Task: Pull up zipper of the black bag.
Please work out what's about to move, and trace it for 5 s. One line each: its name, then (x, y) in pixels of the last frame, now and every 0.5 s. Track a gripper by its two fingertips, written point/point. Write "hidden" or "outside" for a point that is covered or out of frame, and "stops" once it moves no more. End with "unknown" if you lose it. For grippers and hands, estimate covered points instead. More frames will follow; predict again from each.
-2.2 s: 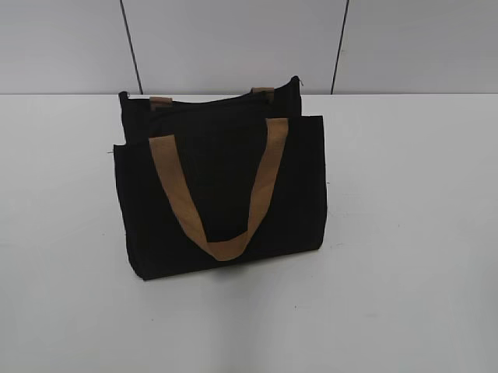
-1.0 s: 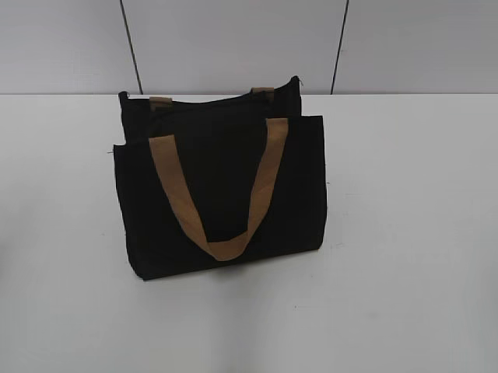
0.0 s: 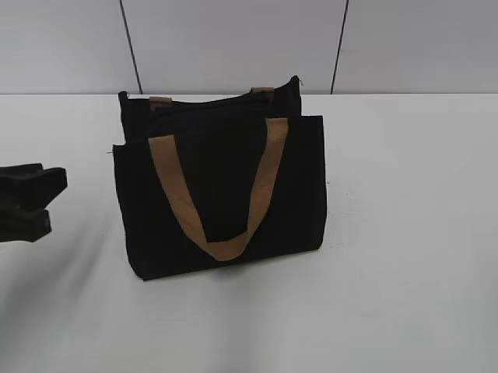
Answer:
robot's left gripper: (39, 171)/(59, 176) (63, 195)/(85, 201) (84, 197)/(112, 208) (112, 196)/(132, 206) (123, 200)/(142, 209) (135, 193)/(152, 203) (141, 198)/(142, 199) (102, 132)/(104, 132) (84, 98)/(86, 99) (93, 80)/(94, 81) (96, 85)/(98, 85)

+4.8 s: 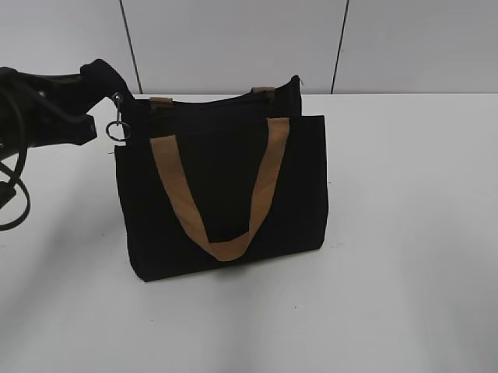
metal zipper pull with ring: (118, 120) (121, 118) (125, 117) (125, 116) (125, 111) (126, 109) (128, 109) (130, 113) (135, 117) (162, 114) (212, 107)
robot's left gripper: (96, 84)/(98, 85) (108, 84)/(109, 85) (104, 86)/(105, 87) (105, 80)/(106, 81) (106, 71)/(108, 71) (107, 62)/(109, 62) (108, 61)/(109, 61) (104, 86)/(105, 87) (87, 135)/(89, 135) (72, 152)/(73, 153) (71, 153)/(73, 154)
robot's right gripper: outside (380, 213)/(398, 176) (216, 163)/(234, 132) (136, 145)/(155, 122) (124, 150)/(143, 132) (119, 135)/(140, 121) (132, 116)/(141, 111) (137, 110)/(137, 110) (142, 118)/(142, 118) (174, 105)/(174, 105) (215, 99)/(215, 99)

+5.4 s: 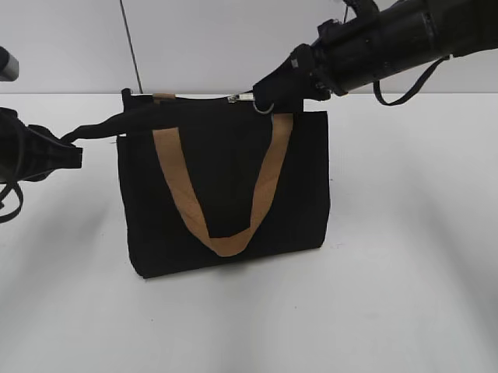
metal zipper pull with ring: (252, 102) (287, 105) (275, 110) stops
robot's left gripper: (70, 155)/(72, 155) (68, 159)/(69, 159) (43, 165)/(81, 161) (4, 192)/(46, 189) outside outside stops
robot's right gripper: (262, 94)/(262, 94) (294, 101)/(294, 101) (279, 104)/(298, 103) (323, 126)/(345, 120) (401, 168)/(434, 154) outside outside stops

